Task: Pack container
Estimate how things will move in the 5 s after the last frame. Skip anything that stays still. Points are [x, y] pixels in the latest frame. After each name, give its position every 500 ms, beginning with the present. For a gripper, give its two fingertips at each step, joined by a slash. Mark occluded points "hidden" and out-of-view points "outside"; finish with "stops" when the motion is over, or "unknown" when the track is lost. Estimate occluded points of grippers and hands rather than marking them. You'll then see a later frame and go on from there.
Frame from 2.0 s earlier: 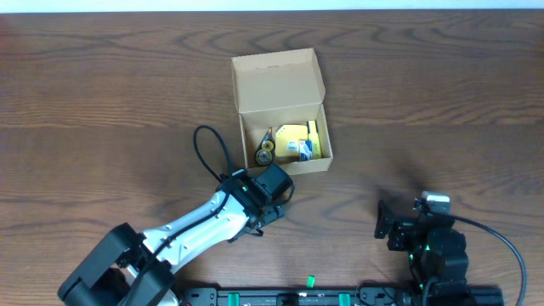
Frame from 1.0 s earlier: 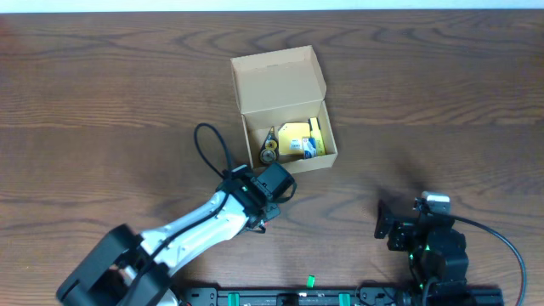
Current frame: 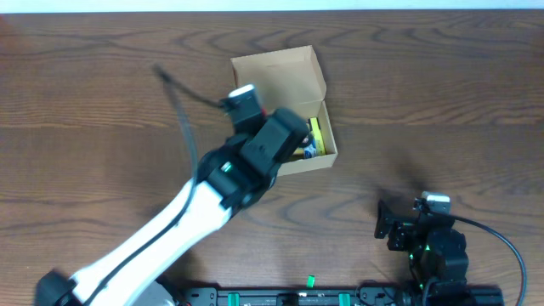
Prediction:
small red stapler: [271, 123] hidden hidden hidden hidden [277, 146] stops
robot's left gripper: [262, 124]/[272, 121] [274, 140]/[283, 139] [273, 145]/[287, 143] [269, 146]/[292, 142] [226, 102]/[273, 88] [200, 108]/[249, 91] [186, 105]/[232, 87] [179, 93]/[213, 70] [199, 86]/[199, 85] [199, 98]/[200, 97] [218, 99]/[218, 99]
robot's right gripper: [381, 202]/[424, 205] [381, 202]/[424, 205] [381, 202]/[424, 205] [381, 202]/[424, 205] [381, 202]/[424, 205] [381, 202]/[424, 205] [381, 192]/[423, 195] [383, 124]/[429, 127] [380, 84]/[380, 84] [391, 83]/[391, 83] [363, 77]/[363, 77]

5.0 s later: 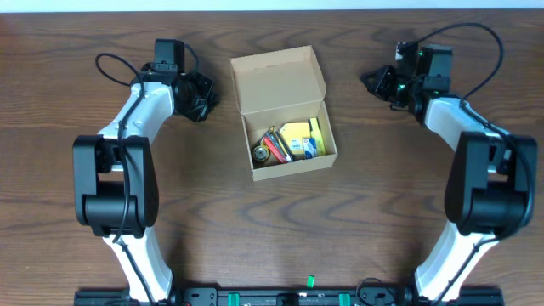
cardboard box with hinged lid: [283, 112] [283, 112] [282, 112] [282, 108] [282, 104] [282, 116] [283, 125] stops
small red stapler: [277, 146] [277, 146] [277, 146] [275, 144] [272, 137] [270, 133] hidden hidden hidden hidden hidden
correction tape dispenser: [264, 148] [264, 148] [264, 148] [262, 146] [259, 139] [258, 135] hidden hidden hidden hidden hidden
yellow notepad: [295, 139] [295, 139] [295, 139] [294, 137] [292, 132] [291, 128] hidden hidden hidden hidden hidden
small blue and white pack: [309, 148] [309, 148] [309, 148] [308, 147] [305, 142] [303, 139] hidden hidden hidden hidden hidden
robot's left gripper: [218, 99]/[218, 99] [228, 104]/[228, 104] [234, 95]/[234, 94] [239, 82]/[239, 82] [243, 72]/[243, 71] [254, 63]/[254, 62] [257, 66]/[258, 65] [234, 79]/[235, 79] [240, 107]/[241, 107] [228, 88]/[229, 88] [223, 89]/[223, 89]
robot's right gripper: [363, 77]/[363, 77] [337, 85]/[337, 85] [309, 81]/[309, 81] [307, 75]/[307, 75] [307, 72]/[307, 72] [309, 73]/[309, 73] [307, 93]/[307, 93] [302, 105]/[302, 105] [292, 131]/[292, 131] [295, 136]/[295, 136] [294, 139]/[294, 139]

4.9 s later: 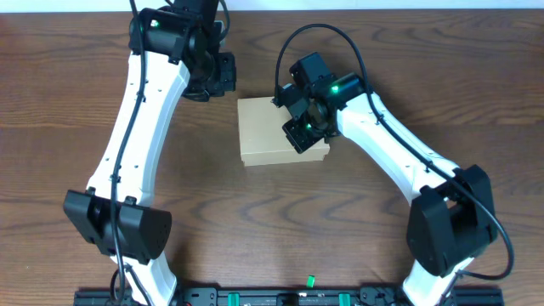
robot's left gripper: [223, 89]/[224, 89] [217, 87]/[217, 87] [169, 109]/[170, 109] [171, 181]/[172, 181] [160, 186]/[200, 177] [160, 186]/[200, 176] [120, 204]/[165, 189] [137, 205]/[180, 201] [150, 206]/[191, 209] stops
robot's right gripper: [294, 140]/[294, 140] [290, 134]/[290, 134] [328, 124]/[328, 124] [353, 173]/[353, 173] [349, 192]/[389, 173] [352, 191]/[394, 173] [352, 192]/[394, 173] [352, 192]/[394, 173] [352, 192]/[394, 173] [352, 192]/[394, 173] [368, 198]/[413, 185]

